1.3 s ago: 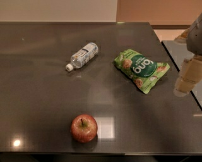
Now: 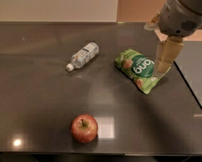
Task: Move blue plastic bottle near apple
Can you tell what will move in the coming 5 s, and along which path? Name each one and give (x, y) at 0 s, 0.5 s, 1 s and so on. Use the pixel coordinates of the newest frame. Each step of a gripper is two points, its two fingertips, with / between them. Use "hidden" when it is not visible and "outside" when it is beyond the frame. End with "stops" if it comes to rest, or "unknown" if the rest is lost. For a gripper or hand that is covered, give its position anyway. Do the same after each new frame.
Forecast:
blue-labelled plastic bottle: (83, 56) (83, 56) (83, 56) (83, 56) (83, 56) (83, 56) (83, 56) (83, 56) (83, 57) (83, 59) (87, 59)
robot gripper: (157, 75)/(146, 28) (134, 66)/(119, 21) (117, 59)/(98, 19) (108, 57)/(88, 23) (102, 58)/(82, 31) (101, 60)/(81, 35) (102, 61)/(81, 39) (98, 61)/(80, 43) (95, 61)/(82, 48) (93, 60)/(85, 51) (97, 60)/(89, 51)

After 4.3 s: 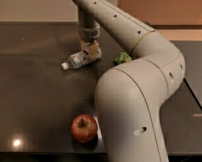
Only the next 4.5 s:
blue-labelled plastic bottle: (82, 59) (86, 59) (90, 59) (95, 67) (99, 78) (100, 88) (97, 94) (95, 96) (93, 96) (92, 96)
robot gripper: (92, 60)/(84, 51) (96, 60)/(87, 51) (101, 62)/(92, 51) (107, 71)/(99, 59) (112, 82)/(104, 68) (114, 92)/(105, 77) (112, 99)/(103, 83) (110, 101)/(100, 84) (107, 101)/(98, 85) (106, 100)/(97, 85)

